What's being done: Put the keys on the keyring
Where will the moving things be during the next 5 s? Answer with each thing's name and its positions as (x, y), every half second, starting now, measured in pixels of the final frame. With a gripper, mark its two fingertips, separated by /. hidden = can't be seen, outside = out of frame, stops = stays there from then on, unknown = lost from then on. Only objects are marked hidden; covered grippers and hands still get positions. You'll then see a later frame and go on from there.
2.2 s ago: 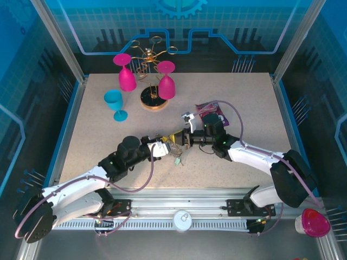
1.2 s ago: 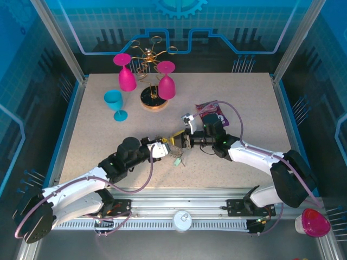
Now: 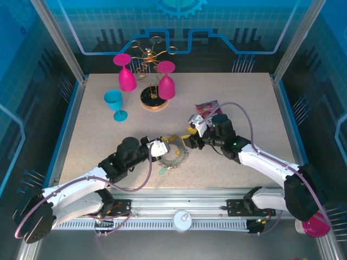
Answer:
key with green tag: (163, 170) (163, 170) (163, 170) (163, 170) (163, 170) (163, 170) (163, 170) (164, 170) (165, 170) (172, 166) (176, 167)
key with black tag: hidden hidden hidden (166, 150) (166, 150) (166, 150) (166, 150) (166, 150) hidden (179, 141) (176, 146)
robot's left gripper: (167, 140)/(167, 140) (170, 134)/(180, 142) (172, 148)/(188, 153) (179, 141)/(191, 144) (183, 140)/(188, 143) (183, 143)/(187, 145) (183, 144)/(184, 145) (181, 140)/(181, 140) (175, 137)/(175, 137) (172, 137)/(172, 137) (172, 140)/(172, 140)
robot's right gripper: (182, 137)/(187, 131) (201, 143)/(209, 142) (215, 143)/(223, 144) (218, 145)/(225, 146) (219, 145)/(226, 146) (220, 146)/(226, 147) (220, 146)/(226, 147) (220, 146)/(226, 147) (214, 144)/(219, 144) (202, 134)/(206, 131) (188, 138)/(191, 133)

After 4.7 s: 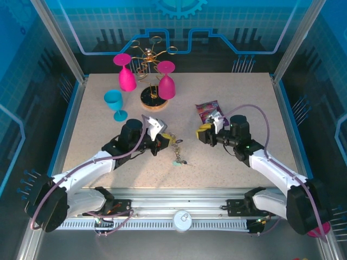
metal keyring disc: (175, 147) (175, 152) (175, 153) (175, 153) (175, 153) (176, 154) (180, 155) (184, 152) (182, 150) (184, 142) (186, 144)
key with green tag: (178, 164) (175, 168) (173, 172) (174, 172) (174, 172) (175, 172) (188, 169) (197, 164) (192, 162) (192, 155) (193, 161)
key with black tag: (179, 141) (173, 149) (173, 150) (175, 150) (175, 150) (173, 152) (172, 154) (176, 154) (170, 157) (175, 149) (178, 152)
robot's left gripper: (172, 139)/(172, 139) (173, 141)/(173, 141) (174, 143)/(174, 143) (174, 143)/(174, 144) (174, 144)/(174, 144) (174, 145)/(174, 145) (174, 145)/(174, 146) (173, 145)/(173, 146) (168, 133)/(172, 146) (167, 133)/(173, 144) (172, 139)/(175, 144)
robot's right gripper: (196, 131)/(200, 128) (186, 142)/(188, 136) (185, 151)/(186, 144) (182, 160)/(183, 152) (178, 157)/(179, 151) (181, 152)/(181, 152) (185, 149)/(185, 148) (185, 145)/(185, 145) (184, 141)/(184, 141) (185, 133)/(185, 133) (186, 135)/(186, 135)

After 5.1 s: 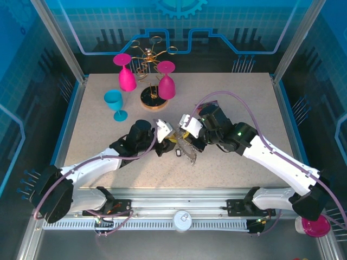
metal keyring disc: (186, 145) (184, 141) (185, 144) (183, 142) (184, 139) (184, 138) (184, 142) (180, 136) (184, 138) (179, 140) (174, 143)
key with green tag: (193, 163) (190, 155) (197, 164) (190, 162) (196, 152) (193, 151) (191, 158) (182, 147) (194, 153) (184, 154) (175, 156)
key with black tag: (178, 153) (176, 142) (175, 158) hidden hidden hidden hidden hidden hidden hidden hidden
robot's left gripper: (174, 137)/(177, 142) (171, 127)/(176, 134) (172, 136)/(175, 143) (177, 134)/(181, 141) (177, 129)/(182, 136) (178, 128)/(183, 135) (179, 129)/(181, 132) (180, 129)/(180, 129) (180, 128)/(180, 129) (178, 131)/(178, 131) (173, 134)/(173, 135)
robot's right gripper: (186, 136)/(186, 136) (187, 137)/(187, 136) (187, 135)/(187, 134) (185, 134)/(186, 134) (185, 134)/(185, 134) (184, 133)/(185, 133) (184, 133)/(184, 132) (184, 132)/(184, 132) (186, 129)/(186, 129) (185, 129)/(193, 122) (187, 140)/(190, 129)

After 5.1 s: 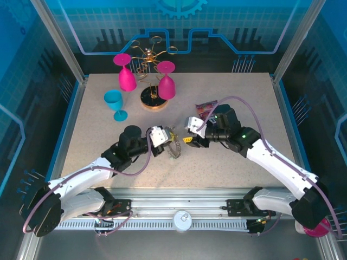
metal keyring disc: (173, 143) (177, 147) (177, 147) (180, 147) (180, 146) (180, 147) stops
key with green tag: (173, 157) (178, 166) (174, 165) (182, 167) (183, 164) (181, 166) (182, 168) (181, 166) (180, 165) (183, 167) (185, 167)
key with black tag: hidden hidden (185, 149) hidden hidden (172, 150) hidden hidden hidden hidden (178, 149)
robot's left gripper: (173, 136)/(173, 136) (176, 139)/(176, 140) (177, 136)/(178, 140) stops
robot's right gripper: (185, 139)/(187, 129) (179, 141)/(179, 137) (179, 141)/(179, 140) (183, 143)/(184, 133) (185, 142)/(189, 135) (184, 143)/(186, 136) (183, 141)/(183, 140) (183, 141)/(184, 136) stops

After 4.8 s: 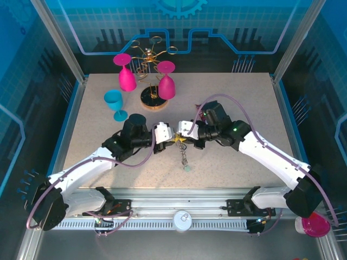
metal keyring disc: (182, 148) (179, 149) (181, 149) (182, 148) (179, 148) (179, 147) (179, 146) (180, 145) (176, 144) (176, 146) (181, 145)
key with green tag: (187, 168) (182, 166) (184, 168) (187, 170) (177, 168) (177, 167) (180, 167) (183, 166) (167, 165) (174, 166) (187, 166)
key with black tag: (184, 147) (168, 152) (177, 150) (185, 148) (183, 149) (180, 148) (177, 147) (174, 145) hidden hidden hidden
robot's right gripper: (180, 138)/(180, 138) (183, 143)/(184, 136) (182, 140)/(182, 136) (182, 140)/(182, 140) (180, 140)/(180, 139) (185, 143)/(187, 134) (182, 143)/(184, 136) (182, 138)/(182, 137) (178, 139)/(179, 138) (184, 137)/(186, 131) (181, 137)/(181, 134)

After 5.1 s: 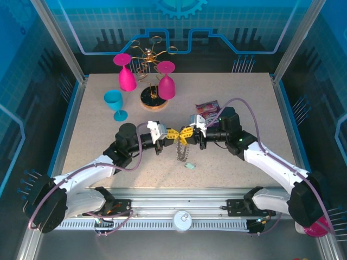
metal keyring disc: (182, 145) (181, 144) (175, 147) (179, 146) (176, 146) (168, 141) (172, 140) (176, 145) (165, 148) (153, 150) (146, 152)
key with green tag: (190, 166) (186, 165) (170, 169) (187, 169) (182, 167) (159, 159) (179, 160) (191, 163) (176, 165) (162, 167) (153, 168)
key with black tag: hidden hidden hidden hidden hidden hidden hidden (182, 148) (162, 153) (142, 157) (130, 159)
key with yellow tag: (183, 141) (181, 138) (180, 142) (181, 140) (179, 139) (176, 138) (175, 137) hidden hidden hidden hidden
robot's left gripper: (179, 134)/(179, 135) (178, 131)/(179, 134) (177, 139)/(177, 139) (177, 136)/(177, 136) (177, 134)/(177, 134) (176, 132)/(177, 132) (177, 131)/(177, 131) (177, 134)/(177, 134) (164, 128)/(174, 145) (108, 114)/(129, 113) (112, 124)/(133, 120)
robot's right gripper: (180, 136)/(181, 135) (180, 134)/(180, 134) (181, 142)/(181, 134) (182, 145)/(184, 136) (178, 140)/(179, 137) (175, 140)/(175, 140) (178, 137)/(178, 137) (184, 133)/(184, 133) (185, 128)/(185, 127) (152, 135)/(152, 135) (176, 141)/(176, 141)

